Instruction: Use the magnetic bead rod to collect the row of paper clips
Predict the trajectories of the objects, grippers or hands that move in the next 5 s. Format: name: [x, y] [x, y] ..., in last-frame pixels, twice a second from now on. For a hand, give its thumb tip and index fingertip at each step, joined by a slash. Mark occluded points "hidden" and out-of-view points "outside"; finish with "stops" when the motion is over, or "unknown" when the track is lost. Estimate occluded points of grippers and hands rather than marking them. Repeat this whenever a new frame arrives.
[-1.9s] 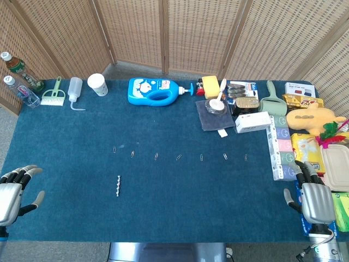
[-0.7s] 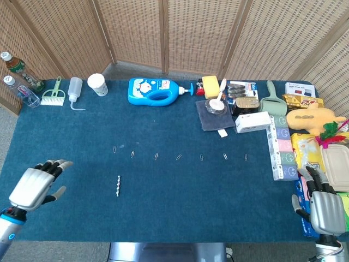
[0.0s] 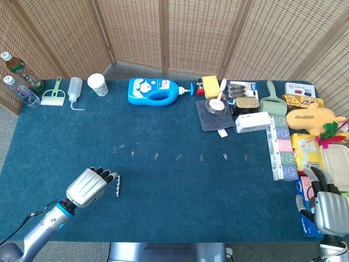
magnetic bead rod: [118, 186] [118, 186] [118, 186] [118, 186] [118, 186] [119, 186] [120, 185] [123, 184] [125, 182] stops
left hand: [104, 192]/[117, 174] [107, 193]/[120, 175] [108, 197]/[121, 177] [111, 195]/[123, 176] [114, 192]/[125, 176] [117, 190]/[128, 175] [122, 190]/[133, 174] [127, 188]/[138, 173] [130, 187]/[142, 172] [133, 185]/[144, 170] [133, 185]/[145, 168]
right hand: [298, 195]/[304, 169] [301, 198]/[309, 172] [301, 198]/[309, 173] [303, 199]/[311, 173] [304, 199]/[312, 174] [306, 200]/[313, 174] [307, 200]/[314, 175] stops

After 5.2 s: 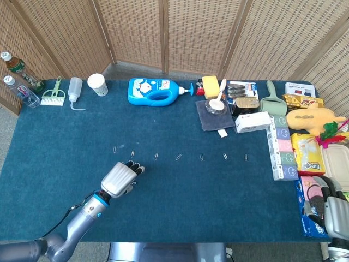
left hand: [132, 187]/[144, 169] [124, 185]/[128, 175] [115, 180]/[119, 170] [119, 185]/[122, 179] [122, 189]/[125, 179] [122, 185]/[123, 179] [120, 185]/[124, 179] [124, 185]/[128, 178] [131, 185]/[135, 179] stops
right hand: [306, 201]/[314, 176] [302, 200]/[309, 176] [300, 199]/[306, 175] [302, 200]/[309, 176] [303, 201]/[310, 177] [303, 202]/[310, 177] [304, 203]/[311, 178] [304, 203]/[312, 179] [306, 204]/[313, 180] [309, 206]/[316, 182] [310, 207]/[317, 183]

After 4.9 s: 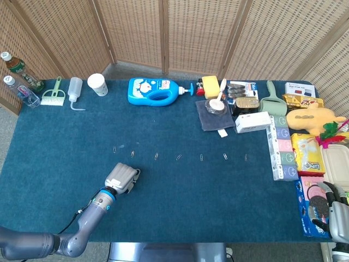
magnetic bead rod: [126, 182] [125, 181] [121, 176] [112, 163] [105, 152] [110, 149] [115, 148] [126, 150] [131, 152] [133, 152] [144, 152]
left hand: [133, 185]/[135, 180] [131, 183]/[134, 180] [128, 179]/[130, 175] [119, 167]/[121, 163] [113, 155]/[114, 151] [118, 152]/[120, 148] [123, 150]/[125, 146] [133, 152]/[134, 149] [138, 154]/[140, 151] [140, 154]/[142, 151] [151, 154]/[153, 151]
right hand: [310, 207]/[317, 183] [310, 206]/[317, 183] [308, 206]/[316, 182] [304, 204]/[311, 180] [304, 205]/[311, 181] [305, 206]/[312, 182] [305, 206]/[312, 182] [305, 206]/[313, 183] [310, 209]/[318, 186] stops

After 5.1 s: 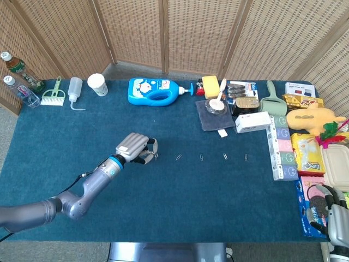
magnetic bead rod: [146, 152] [154, 155] [156, 155] [158, 155] [165, 154] [175, 153] [179, 156] [179, 156] [176, 152] [176, 148] [179, 148]
left hand: [153, 154]/[154, 151] [161, 158]/[163, 155] [163, 159]/[165, 155] [165, 158]/[167, 155] [172, 157]/[174, 154] [182, 157]/[184, 153] [186, 159]/[188, 156] [186, 159]/[188, 157] [183, 155]/[185, 152] [182, 152]/[184, 149] [184, 152]/[187, 150]
right hand: [309, 209]/[317, 186] [311, 211]/[319, 187] [312, 212]/[321, 189] [312, 212]/[321, 189] [312, 212]/[321, 189] [311, 212]/[321, 189] [314, 213]/[323, 191] [315, 213]/[325, 191] stops

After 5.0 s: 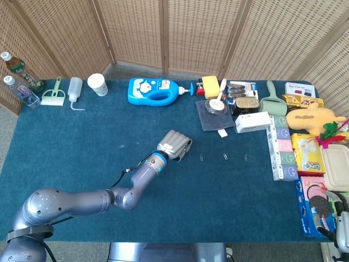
magnetic bead rod: [179, 148] [183, 152] [189, 159] stops
left hand: [184, 152]/[187, 150] [186, 153]/[191, 145] [181, 155]/[191, 138] [153, 157]/[163, 137] [104, 169]/[109, 150] [58, 188]/[57, 173] [48, 192]/[48, 181] [54, 185]/[54, 174] [62, 178]/[62, 168] [67, 178]/[68, 167] [71, 178]/[72, 168]
right hand: [316, 214]/[326, 192] [317, 214]/[327, 192] [316, 212]/[325, 190] [309, 202]/[317, 178] [296, 192]/[303, 163] [277, 184]/[282, 153] [241, 170]/[241, 139] [222, 157]/[220, 133] [211, 153]/[209, 142] [205, 156]/[203, 148] [202, 159]/[200, 152]

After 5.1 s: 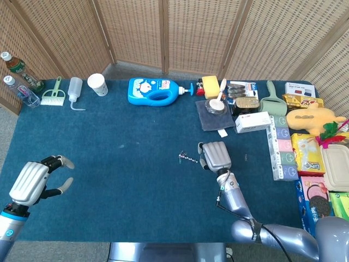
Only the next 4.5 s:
left hand: [72, 179]/[73, 168] [73, 180]/[74, 168] [70, 181]/[72, 168] [68, 181]/[70, 169] [68, 181]/[69, 168] [68, 180]/[70, 167] [68, 180]/[69, 167] [67, 180]/[69, 167] stops
right hand: [201, 160]/[200, 153] [199, 162]/[198, 154] [195, 164]/[194, 156] [194, 163]/[191, 156] [193, 163]/[191, 156] [193, 162]/[191, 156] [194, 162]/[192, 156] [195, 159]/[193, 154] stops

